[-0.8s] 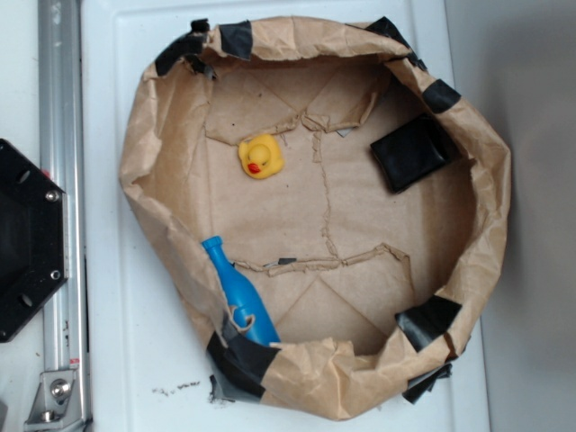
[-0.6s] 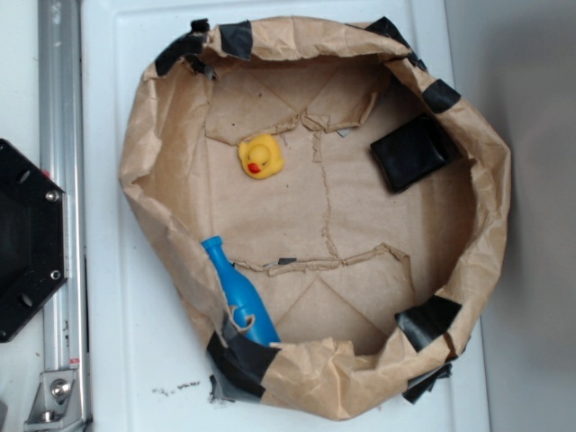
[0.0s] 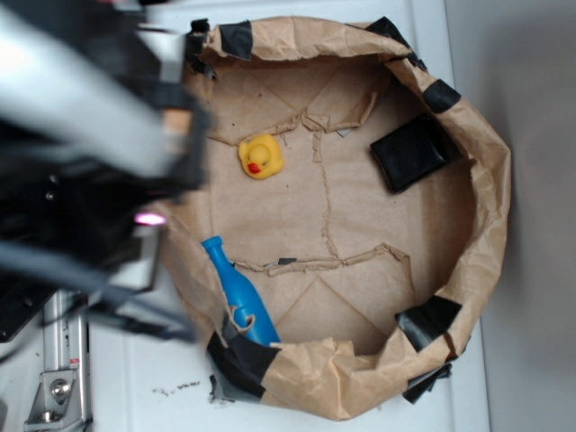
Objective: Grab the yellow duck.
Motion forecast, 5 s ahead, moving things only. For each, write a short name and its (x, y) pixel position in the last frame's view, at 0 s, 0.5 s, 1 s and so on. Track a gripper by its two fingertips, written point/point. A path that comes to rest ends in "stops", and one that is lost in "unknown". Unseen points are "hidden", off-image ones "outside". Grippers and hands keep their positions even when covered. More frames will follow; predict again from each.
blue plastic bottle: (244, 302) (244, 302) (244, 302) (244, 302) (244, 302) (244, 302) (244, 302) (244, 302) (245, 308) (248, 312) (258, 308)
black robot gripper: (108, 95)/(176, 149) (230, 112)/(290, 152) (233, 112)/(290, 147) (235, 112)/(290, 141) (237, 117)/(289, 146) (240, 131)/(288, 159) (241, 135)/(288, 162) (241, 135)/(288, 162) (230, 156)/(275, 185) (230, 168)/(273, 198) (239, 169)/(277, 194)

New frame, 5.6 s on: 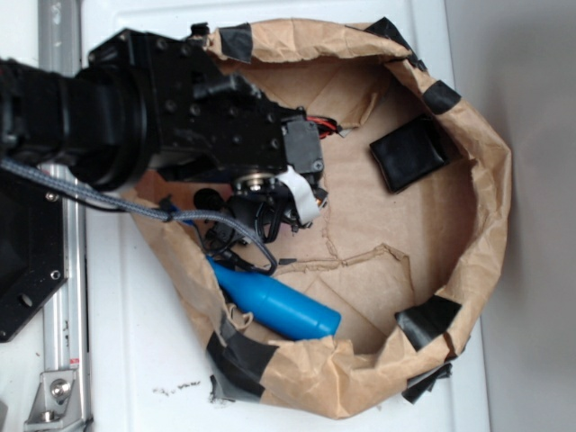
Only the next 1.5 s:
yellow rubber duck: hidden hidden (329, 272) (290, 238)
blue plastic bottle: (272, 301) (272, 305) (268, 312) (266, 316)
black robot gripper: (250, 169)/(281, 189) (262, 181)/(293, 201) (294, 232)/(334, 249) (269, 226)/(314, 239)

